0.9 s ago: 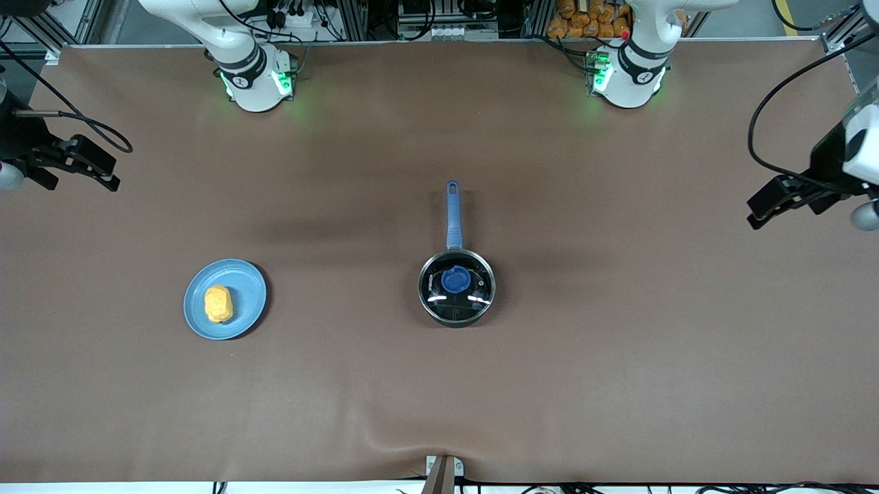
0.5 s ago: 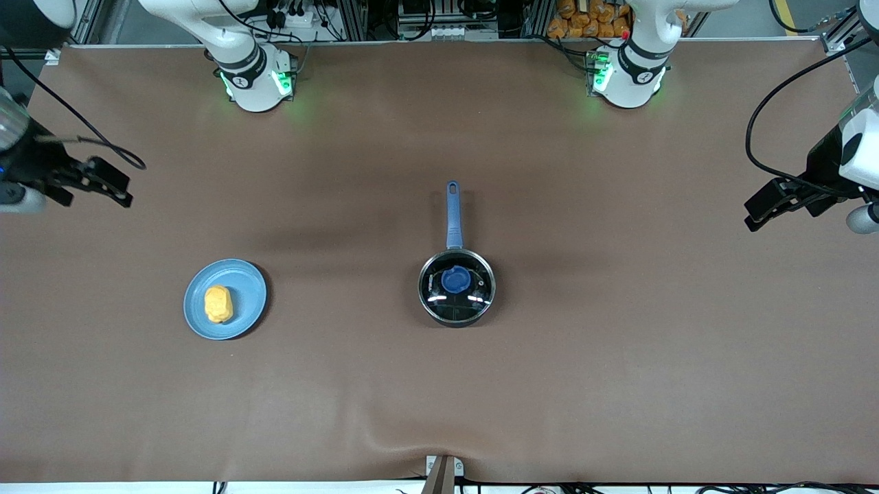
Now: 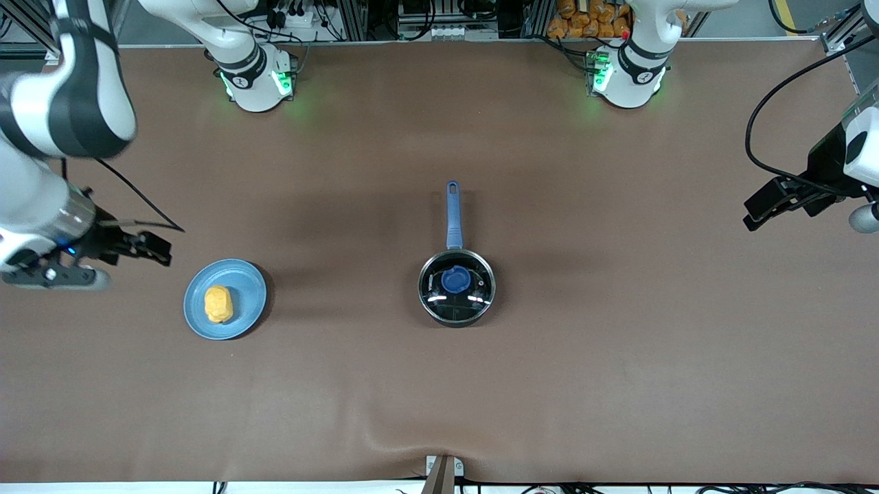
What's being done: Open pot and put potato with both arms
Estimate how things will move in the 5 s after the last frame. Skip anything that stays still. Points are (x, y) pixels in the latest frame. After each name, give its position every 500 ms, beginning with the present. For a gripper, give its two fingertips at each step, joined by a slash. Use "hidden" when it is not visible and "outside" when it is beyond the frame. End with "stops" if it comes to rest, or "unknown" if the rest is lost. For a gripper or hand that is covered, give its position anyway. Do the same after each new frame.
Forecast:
yellow potato: (218, 303) (218, 303) (218, 303) (218, 303) (213, 305) (218, 306) (245, 301) (271, 297) (297, 292) (324, 286) (363, 277)
glass lid with blue knob: (456, 285) (456, 285) (456, 285) (456, 285) (456, 285) (456, 285) (456, 285) (456, 285) (459, 287) (462, 289) (496, 286)
robot's left gripper: (751, 227)/(806, 212) (723, 226)/(775, 215) (598, 240)/(646, 231) (504, 253)/(548, 242) (442, 255)/(483, 247) (436, 269)/(475, 262) (437, 279)/(476, 272) (440, 281)/(467, 276) (440, 283)/(467, 277) (440, 285)/(466, 279) (471, 278)/(501, 268)
robot's right gripper: (119, 261)/(167, 261) (164, 294)/(207, 294) (194, 304)/(232, 301) (206, 309)/(242, 306) (201, 315)/(223, 310) (207, 313)/(229, 311) (222, 308)/(243, 309) (260, 303)/(281, 307) (285, 293)/(307, 299) (317, 287)/(339, 294) (352, 282)/(373, 289)

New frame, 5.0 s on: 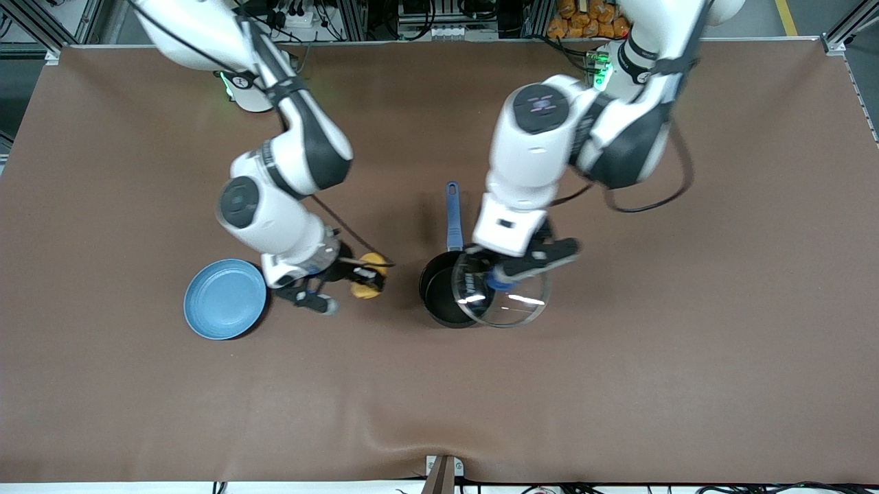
yellow potato: (368, 276) (416, 288) hidden hidden hidden hidden (463, 290) stops
glass lid with blue knob: (501, 285) (597, 274) (648, 274) (654, 284) (648, 295) (641, 306) (637, 309) (632, 309) stops
robot's left gripper: (481, 279)/(511, 268) (586, 278)/(617, 268) (643, 266)/(673, 261) (643, 285)/(670, 283) (634, 300)/(659, 298) (631, 304)/(656, 302) (627, 304)/(652, 302) (620, 305)/(648, 303) (620, 305)/(657, 302) (673, 265)/(718, 262) (733, 206)/(787, 201)
robot's right gripper: (359, 281)/(380, 287) (412, 291)/(435, 293) (439, 303)/(462, 302) (447, 296)/(470, 295) (452, 295)/(474, 293) (441, 301)/(478, 299) (423, 291)/(463, 290) (332, 277)/(380, 284) (206, 269)/(259, 276) (126, 232)/(179, 240) (73, 191)/(126, 200)

